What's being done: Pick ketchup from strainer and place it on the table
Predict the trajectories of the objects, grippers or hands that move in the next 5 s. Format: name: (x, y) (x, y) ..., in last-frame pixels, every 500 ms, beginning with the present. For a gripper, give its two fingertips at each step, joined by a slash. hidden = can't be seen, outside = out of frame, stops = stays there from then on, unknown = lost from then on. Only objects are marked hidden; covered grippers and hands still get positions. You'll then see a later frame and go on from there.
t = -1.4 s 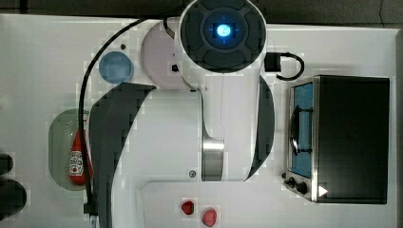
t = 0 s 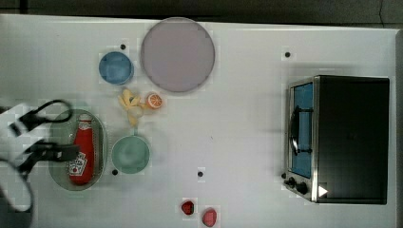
red ketchup bottle: (82, 152) (82, 152) (82, 152) (82, 152) (83, 153) (82, 154) (57, 156) (53, 149) (116, 101) hidden hidden
gripper: (72, 149)/(32, 145) (49, 167)/(13, 169) (85, 170)/(56, 170) (95, 163)/(67, 161) (92, 161)/(69, 159) (89, 167)/(70, 164) (52, 167)/(29, 162) (43, 170)/(18, 166) (105, 121)/(80, 111) (183, 104)/(161, 89) (225, 114)/(206, 100)

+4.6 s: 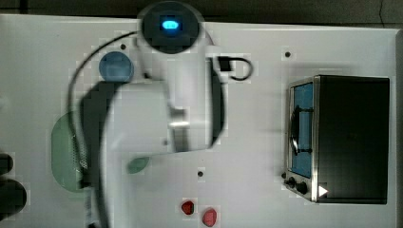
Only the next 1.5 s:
gripper: (191, 105)/(170, 90) (227, 115)/(208, 101) (227, 135)/(211, 122) (226, 146)/(204, 131)

